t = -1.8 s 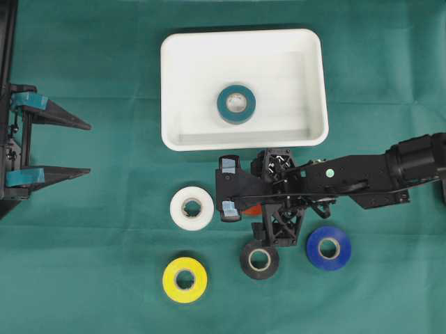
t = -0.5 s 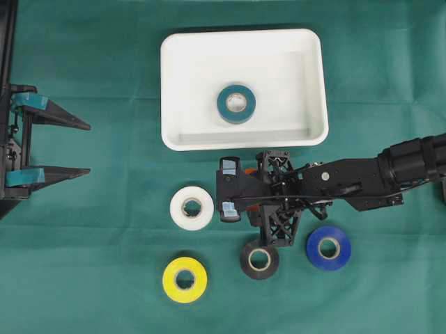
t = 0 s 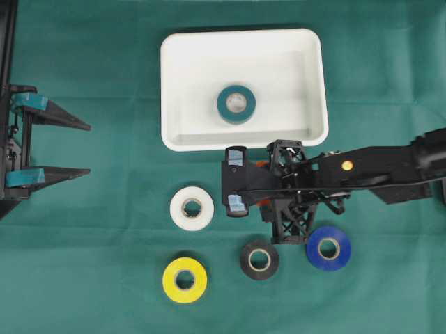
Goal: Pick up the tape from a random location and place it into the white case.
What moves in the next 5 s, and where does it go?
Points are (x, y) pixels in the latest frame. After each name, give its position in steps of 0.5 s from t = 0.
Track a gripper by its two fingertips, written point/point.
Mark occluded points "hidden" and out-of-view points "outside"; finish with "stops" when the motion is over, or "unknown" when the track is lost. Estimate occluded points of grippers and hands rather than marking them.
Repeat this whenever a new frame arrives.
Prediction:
red tape roll: (266, 184) (281, 163) (287, 152) (287, 152) (287, 143) (292, 95) (301, 29) (306, 23) (308, 25) stops
robot's right gripper: (259, 210)/(260, 193) (272, 191)/(274, 171) (278, 183)/(280, 163) (278, 183)/(279, 163) (277, 181)/(279, 160) (276, 120)/(281, 100) (285, 55)/(293, 37) (291, 51)/(300, 33) stops

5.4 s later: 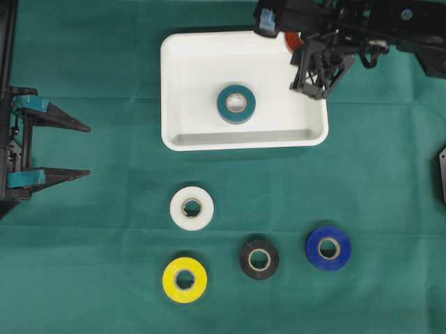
red tape roll: (308, 34) (301, 68) (290, 82) (288, 86) stops
robot's right gripper: (290, 58)/(299, 41) (283, 92)/(290, 77) (274, 104)/(281, 91) (272, 107)/(281, 89) (272, 112)/(292, 75) (285, 76)/(309, 34) (293, 65)/(319, 22) (267, 138)/(281, 87) (294, 153)/(304, 100) (353, 154)/(358, 99) (379, 173)/(379, 123)

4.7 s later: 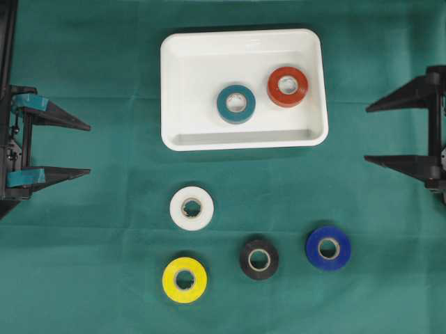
robot's left gripper: (90, 126)/(88, 174) (90, 126)/(88, 174) (90, 126)/(88, 174) (91, 142)/(84, 190) (88, 173)/(72, 222) (96, 175)/(80, 225) (154, 194)/(139, 244) (191, 203)/(178, 252) (196, 198)/(186, 245) (195, 196)/(186, 243) (194, 193)/(186, 239)
robot's right gripper: (366, 161)/(368, 108) (379, 180)/(377, 132) stops

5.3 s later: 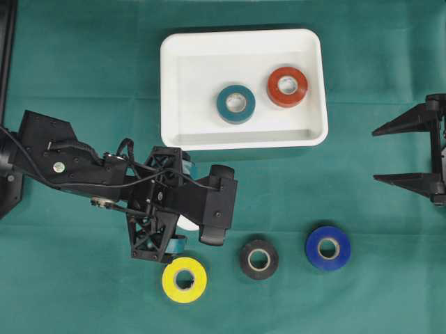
white tape roll: (192, 208) (192, 208) (192, 208) (192, 208) (192, 208) (192, 208) (192, 208) (194, 208) (194, 207) (189, 203) (183, 196)
robot's left gripper: (194, 193)/(186, 239) (194, 193)/(186, 239) (194, 193)/(186, 239) (194, 196)/(187, 241) (197, 207)/(188, 250) (192, 204)/(185, 245) (196, 204)/(188, 244) (198, 219)/(195, 229) (198, 219)/(195, 229) (192, 215)/(189, 226) (185, 209)/(182, 222)

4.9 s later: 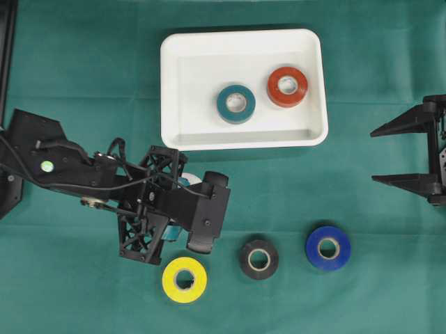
white tape roll: (183, 197) (179, 192) (176, 187) (176, 187) (176, 187) (182, 165) (184, 103) (179, 69) (191, 60) stops
robot's left gripper: (185, 211)/(182, 223) (177, 202)/(174, 216) (176, 202)/(173, 216) (177, 202)/(173, 216) (176, 202)/(173, 216) (183, 184)/(180, 198) (193, 123)/(194, 136) (187, 78)/(190, 91) (206, 76)/(208, 88) (204, 72)/(206, 84) (204, 72)/(206, 84)

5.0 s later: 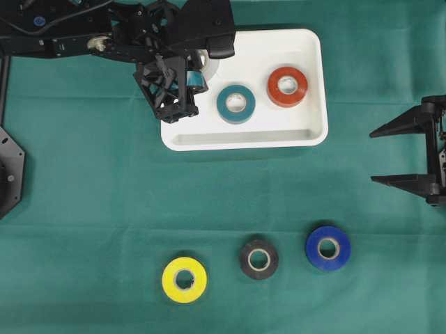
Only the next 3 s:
white tape roll: (194, 58) (192, 61) (194, 70) (197, 78) (199, 85) stops
robot's left gripper: (204, 72)/(206, 84) (202, 74)/(204, 86) (207, 90)/(209, 101) (202, 91)/(205, 101) (205, 93)/(208, 103) (201, 95)/(205, 111) (198, 85)/(208, 123)

